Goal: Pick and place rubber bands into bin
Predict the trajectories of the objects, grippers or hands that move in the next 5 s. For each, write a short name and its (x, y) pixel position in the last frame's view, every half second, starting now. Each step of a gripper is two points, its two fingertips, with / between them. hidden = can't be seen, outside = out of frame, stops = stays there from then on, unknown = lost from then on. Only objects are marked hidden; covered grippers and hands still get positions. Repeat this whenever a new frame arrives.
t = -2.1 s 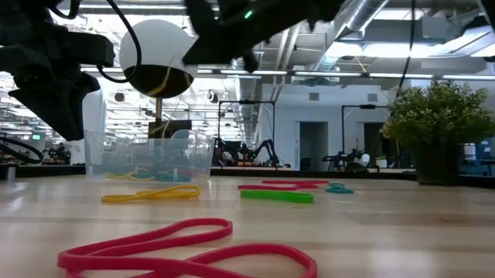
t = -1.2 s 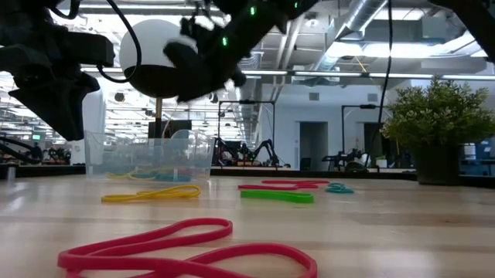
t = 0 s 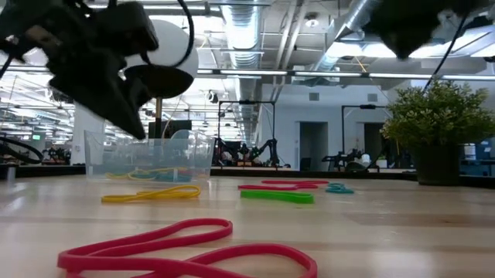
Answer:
yellow rubber band: (152, 194) (151, 192) (154, 193) (160, 191) (163, 182) (160, 155) (165, 128) (172, 150) (166, 172) stops
robot's left gripper: (144, 135)/(136, 131) (178, 172)/(173, 171) (188, 192)/(186, 193) (196, 180)/(196, 180) (186, 178)/(186, 178) (165, 109)/(165, 109) (170, 82)/(170, 82) (167, 109)/(167, 109) (173, 114)/(174, 117) (228, 113)/(229, 115) (286, 89)/(288, 86)
robot's right gripper: (368, 19)/(361, 30) (360, 62)/(354, 70) (363, 64)/(356, 72) stops

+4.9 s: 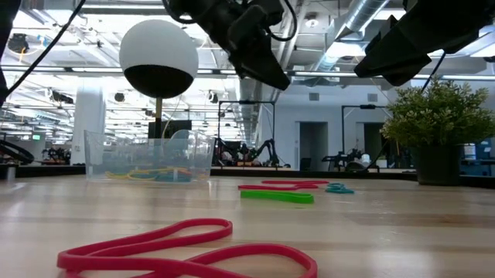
red rubber band: (278, 187) (278, 187) (278, 187) (278, 187) (275, 182) (244, 158) (170, 143) (155, 152) (155, 166) stops
robot's left gripper: (284, 88)/(285, 86) (291, 153)/(289, 151) (294, 175)/(293, 177) (284, 185)/(285, 187) (284, 201)/(284, 202) (244, 121)/(244, 121) (170, 92)/(170, 92) (167, 143)/(167, 144) (167, 155)/(167, 157) stops
robot's right gripper: (364, 67)/(357, 74) (365, 78)/(358, 84) (367, 81)/(360, 87) (367, 82)/(360, 88) (369, 85)/(362, 90) (369, 85)/(362, 90) (369, 85)/(362, 90) (342, 92)/(339, 96) (318, 160)/(320, 160) (335, 179)/(340, 176) (330, 197)/(336, 193)

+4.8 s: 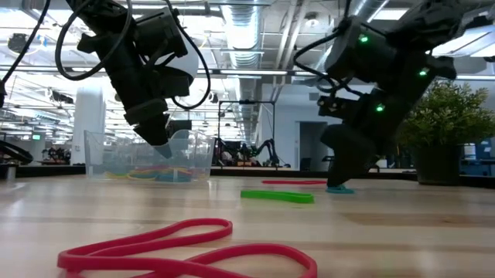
teal rubber band: (339, 188) (340, 189) (321, 152) (298, 126) (275, 99) (257, 77) (259, 70) (248, 93) (216, 160) (200, 196) (200, 196)
robot's left gripper: (168, 154)/(169, 156) (168, 154)/(169, 156) (213, 107)/(213, 103) (244, 56)/(241, 51) (250, 46)/(248, 42) (254, 41)/(252, 38) (256, 30)/(254, 25) (255, 33)/(255, 31) (253, 40)/(253, 40) (208, 103)/(208, 102) (219, 166)/(205, 166)
robot's right gripper: (332, 194)/(340, 189) (328, 186)/(329, 186) (289, 109)/(289, 109) (269, 70)/(269, 70) (260, 35)/(260, 35) (258, 26)/(258, 26) (258, 26)/(258, 26) (257, 22)/(257, 22) (260, 36)/(262, 45) (265, 64)/(268, 69) (267, 72)/(270, 77)

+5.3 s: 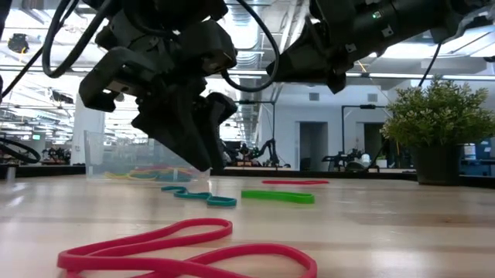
teal rubber band: (200, 196) (200, 196) (195, 144) (166, 134) (160, 159) (161, 172) stops
red rubber band: (295, 182) (295, 182) (295, 182) (295, 182) (295, 182) (295, 182) (295, 182) (272, 156) (245, 124) (217, 91) (224, 88)
robot's left gripper: (220, 167)/(207, 168) (218, 202)/(207, 206) (204, 130)/(204, 130) (173, 81)/(173, 81) (155, 140)/(155, 140) (155, 143)/(155, 148) (173, 91)/(175, 91) (174, 88)/(177, 88) (175, 85)/(176, 84) (197, 54)/(195, 49) (229, 46)/(228, 42)
robot's right gripper: (267, 72)/(270, 78) (265, 68)/(269, 74) (267, 72)/(270, 78) (269, 78)/(272, 82) (274, 90)/(277, 94) (275, 152)/(284, 152) (272, 175)/(282, 172) (264, 193)/(274, 192) (255, 183)/(255, 183) (227, 57)/(227, 58) (224, 30)/(224, 30)

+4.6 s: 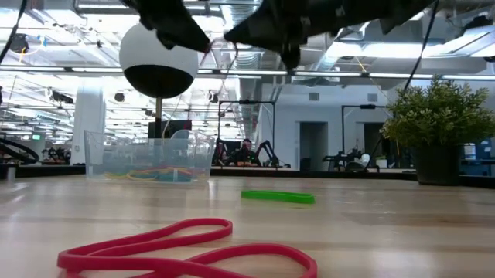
red rubber band: (211, 85) (227, 89) (226, 91) (226, 91) (224, 92) (216, 95) (204, 102) (191, 108) (166, 125) (152, 144) (150, 162)
robot's left gripper: (208, 50)/(207, 45) (229, 46)/(227, 42) (229, 50)/(228, 47) (228, 49)/(228, 49) (218, 69)/(217, 69) (221, 73)/(218, 70) (232, 57)/(231, 56) (217, 78)/(217, 78) (179, 79)/(179, 79) (161, 117)/(161, 117) (160, 115)/(163, 120)
robot's right gripper: (225, 39)/(225, 39) (224, 30)/(224, 30) (224, 31)/(224, 31) (225, 32)/(225, 32) (225, 32)/(225, 32) (225, 37)/(225, 37) (225, 37)/(225, 37) (228, 48)/(232, 54) (231, 59)/(238, 70) (231, 59)/(237, 69) (259, 90)/(259, 102)

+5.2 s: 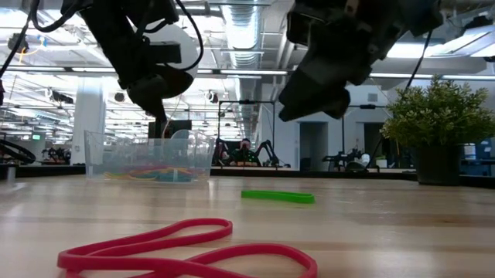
green rubber band: (278, 197) (278, 197) (278, 197) (278, 197) (248, 169) (184, 95) (195, 115) (188, 127) (181, 136) (176, 143) (173, 147)
robot's left gripper: (161, 115)/(163, 120) (164, 114)/(167, 119) (163, 115)/(166, 120) (164, 114)/(167, 119) (175, 89)/(176, 90) (158, 50)/(158, 50) (139, 63)/(139, 63) (137, 69)/(137, 69) stops
robot's right gripper: (280, 104)/(280, 119) (282, 176)/(284, 175) (274, 199)/(277, 194) (273, 200)/(274, 199) (250, 167)/(250, 166) (181, 58)/(181, 58) (192, 94)/(192, 94) (192, 108)/(192, 108) (190, 116)/(190, 116) (179, 138)/(179, 138) (173, 133)/(180, 135)

